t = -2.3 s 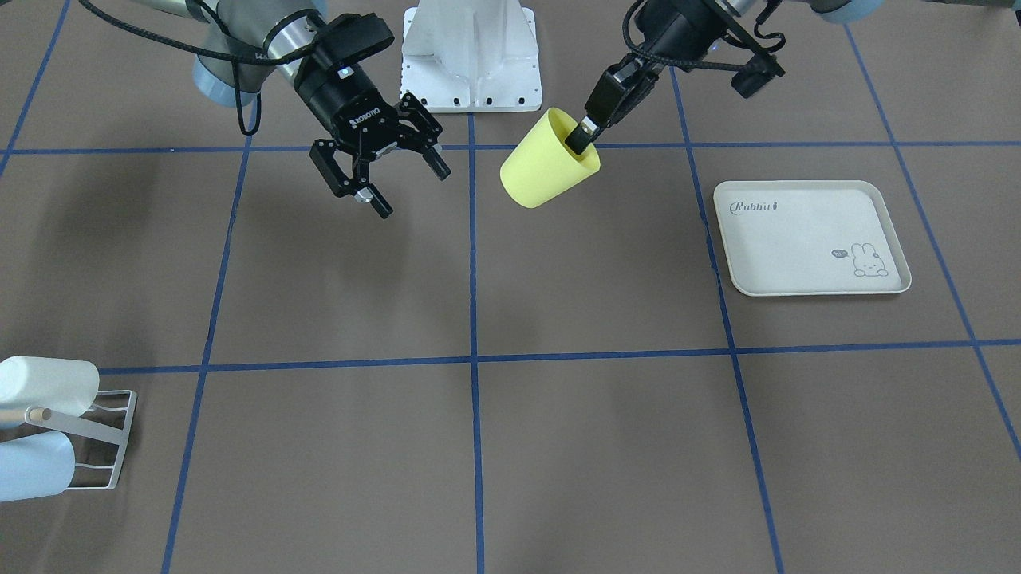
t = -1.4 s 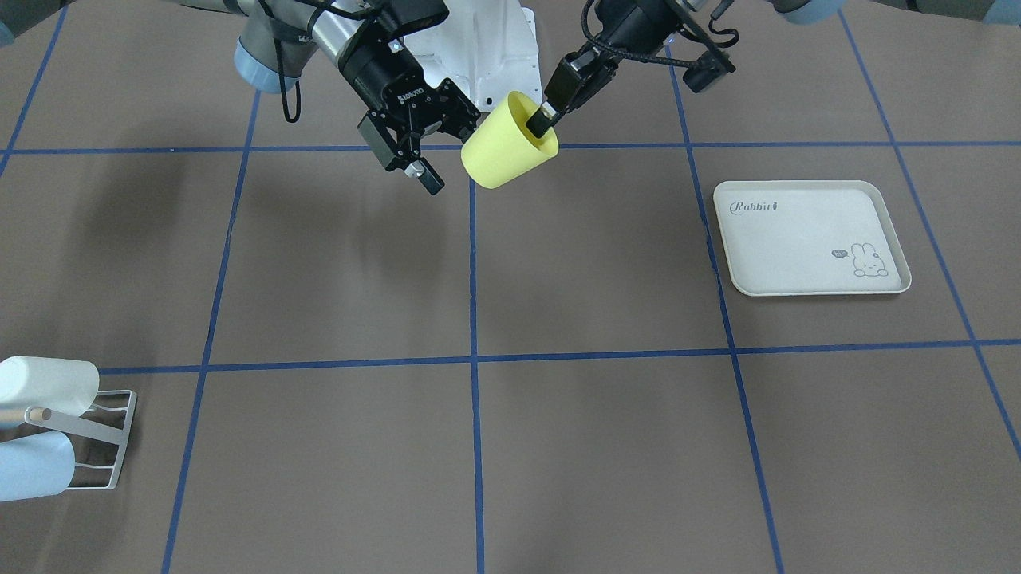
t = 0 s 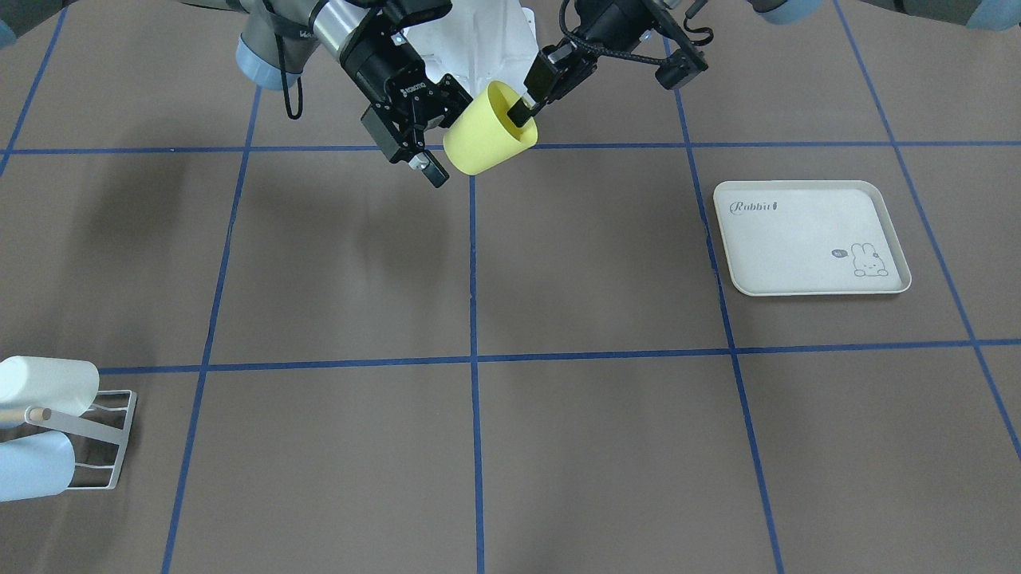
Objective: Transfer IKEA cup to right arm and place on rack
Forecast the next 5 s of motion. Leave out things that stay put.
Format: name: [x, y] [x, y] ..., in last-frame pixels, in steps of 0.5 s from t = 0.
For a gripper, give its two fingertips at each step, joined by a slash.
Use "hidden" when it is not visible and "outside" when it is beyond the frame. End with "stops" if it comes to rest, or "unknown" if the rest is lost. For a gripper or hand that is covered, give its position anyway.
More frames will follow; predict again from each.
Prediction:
yellow plastic cup: [488, 129] [488, 129] [489, 128] [491, 127] [491, 125] [486, 128] [447, 166] [407, 204] [236, 276] [40, 354] hidden
robot's left gripper: [516, 120]/[516, 120] [516, 121]/[516, 121] [516, 120]/[515, 120] [515, 119]/[514, 119] [515, 116]/[514, 116] [532, 118]/[511, 113] [587, 118]/[547, 104] [659, 143]/[613, 126] [739, 174]/[684, 154] [803, 192]/[739, 172] [806, 192]/[742, 172]
robot's right gripper: [486, 157]/[445, 182] [488, 154]/[451, 177] [492, 148]/[456, 170] [494, 145]/[463, 164] [493, 147]/[467, 164] [492, 146]/[466, 162] [486, 149]/[459, 165] [417, 214]/[381, 227] [259, 304]/[216, 319] [14, 352]/outside outside

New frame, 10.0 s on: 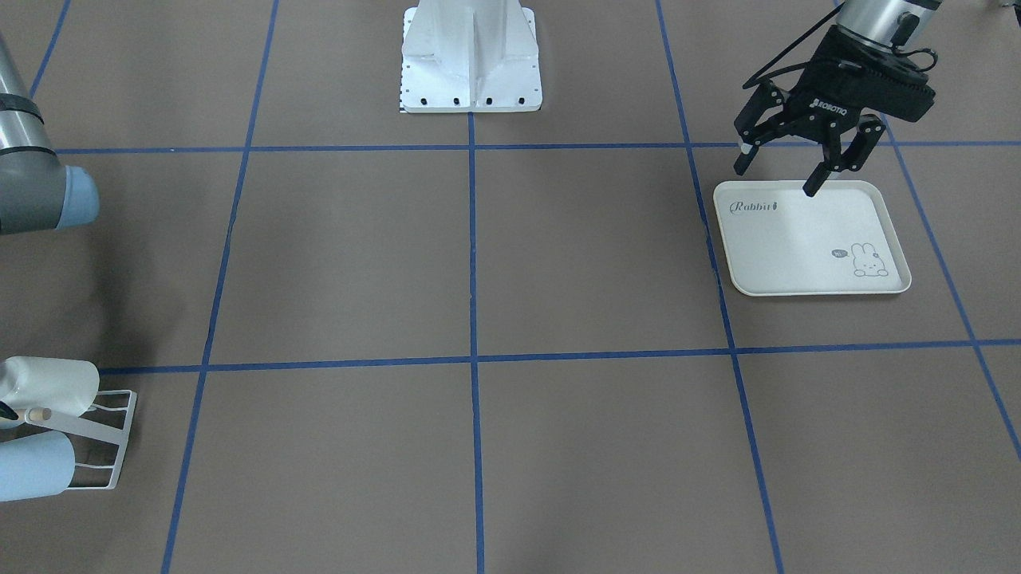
robot's left gripper: [805, 192]/[741, 172] [805, 191]/[741, 171] [805, 191]/[740, 170] [805, 191]/[741, 171] [805, 191]/[741, 171] [804, 189]/[740, 168] [805, 189]/[740, 167] [807, 189]/[742, 168] [808, 189]/[743, 168] [811, 189]/[747, 169] [923, 198]/[851, 178]

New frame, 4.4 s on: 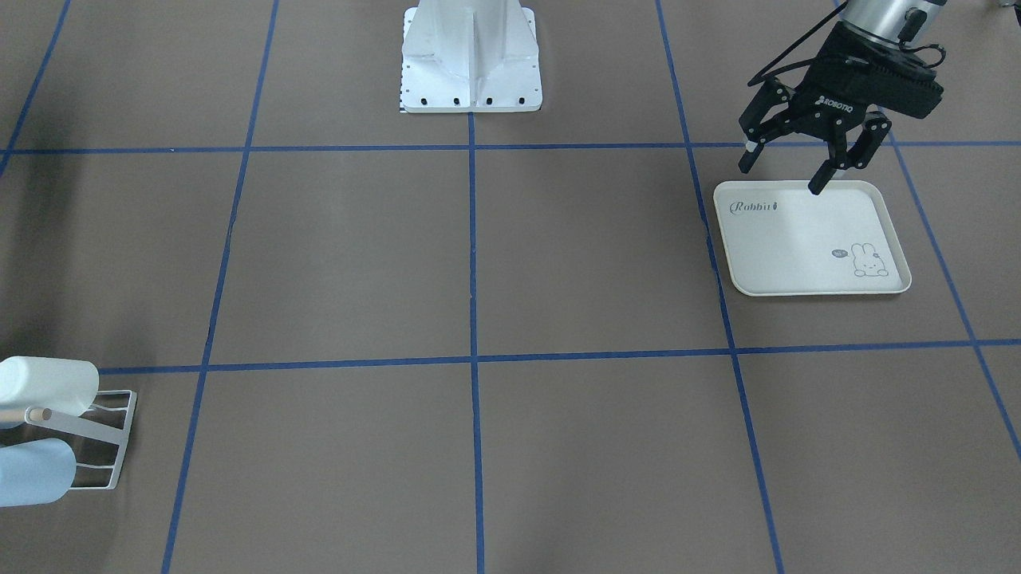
robot's left gripper: [811, 190]/[746, 170] [895, 195]/[826, 175] outside outside outside outside outside outside stops

